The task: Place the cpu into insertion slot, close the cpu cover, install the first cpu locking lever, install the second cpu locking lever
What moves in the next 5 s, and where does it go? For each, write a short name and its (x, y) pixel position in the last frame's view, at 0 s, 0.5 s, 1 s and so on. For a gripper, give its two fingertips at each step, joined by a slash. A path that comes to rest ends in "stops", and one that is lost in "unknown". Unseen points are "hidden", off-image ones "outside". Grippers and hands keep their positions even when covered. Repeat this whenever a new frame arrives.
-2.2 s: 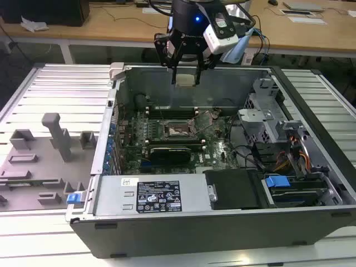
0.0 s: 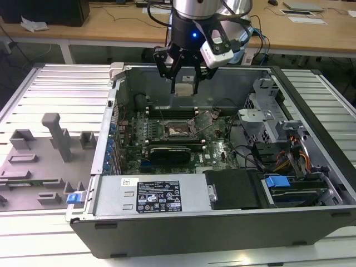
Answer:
silver CPU chip: (184, 90) (184, 92) (184, 94) (184, 96) (184, 98) (184, 99) (184, 100) stops
gripper: (193, 93)/(174, 93) (193, 96)/(174, 95) (192, 99)/(174, 98) (192, 101)/(174, 100) (193, 102)/(174, 100) (193, 104)/(175, 100) (194, 104)/(176, 100) (194, 105)/(177, 100) (194, 106)/(178, 100) stops

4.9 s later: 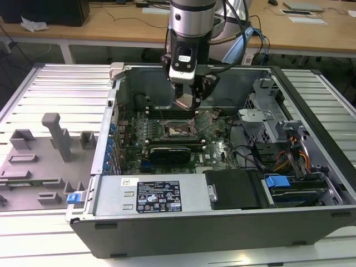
silver CPU chip: (185, 102) (185, 102) (185, 103) (186, 104) (186, 105) (186, 108) (186, 110) (185, 113) (185, 115) (185, 117) (184, 119)
gripper: (194, 108)/(180, 99) (194, 109)/(181, 99) (194, 109)/(182, 100) (194, 110)/(183, 100) (193, 112)/(185, 101) (192, 115)/(186, 104) (191, 118)/(187, 106) (190, 121)/(187, 109) (189, 124)/(186, 112) (187, 126)/(185, 114) (186, 127)/(184, 115)

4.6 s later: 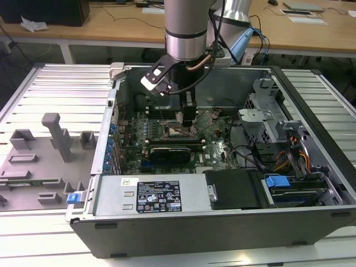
silver CPU chip: (185, 118) (184, 119) (183, 120) (182, 121) (181, 122) (180, 124) (179, 125) stops
gripper: (187, 126)/(185, 114) (186, 128)/(184, 116) (185, 128)/(183, 116) (184, 129)/(182, 117) (183, 129)/(181, 118) (181, 131)/(180, 119) (181, 132)/(179, 121) (179, 133)/(178, 122) stops

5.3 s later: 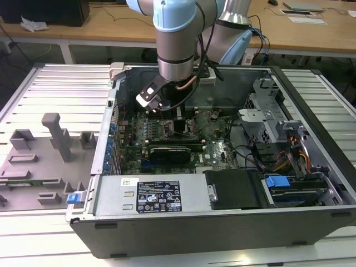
gripper: (179, 136)/(177, 124) (179, 136)/(177, 125) (179, 136)/(177, 124) (179, 136)/(177, 122) (179, 134)/(177, 121) (179, 134)/(177, 121) (179, 131)/(178, 125) (178, 128)/(178, 128) (179, 127)/(178, 127) (179, 123)/(179, 123) (180, 117)/(180, 117)

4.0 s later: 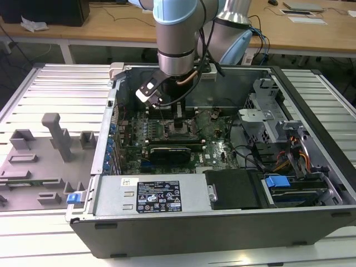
gripper: (179, 127)/(178, 127) (179, 123)/(179, 123) (180, 117)/(180, 117) (180, 114)/(180, 113) (180, 113)/(180, 113) (180, 113)/(180, 113) (181, 113)/(181, 113) (188, 113)/(188, 113) (193, 113)/(193, 113) (199, 114)/(199, 113) (205, 114)/(205, 113)

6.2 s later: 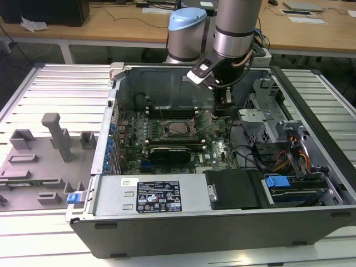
metal CPU socket cover: (201, 122) (201, 122) (201, 122) (199, 121) (197, 121) (194, 120) (190, 120) (186, 120) (181, 126) (179, 129) (179, 129)
gripper: (218, 116)/(217, 115) (218, 118)/(218, 118) (218, 119)/(218, 119) (213, 119)/(213, 119) (211, 119)/(211, 119) (208, 119)/(208, 119) (202, 119)/(202, 119) (197, 119)/(197, 118) (193, 119)/(193, 118) (188, 119)/(188, 119) (184, 119)/(184, 119)

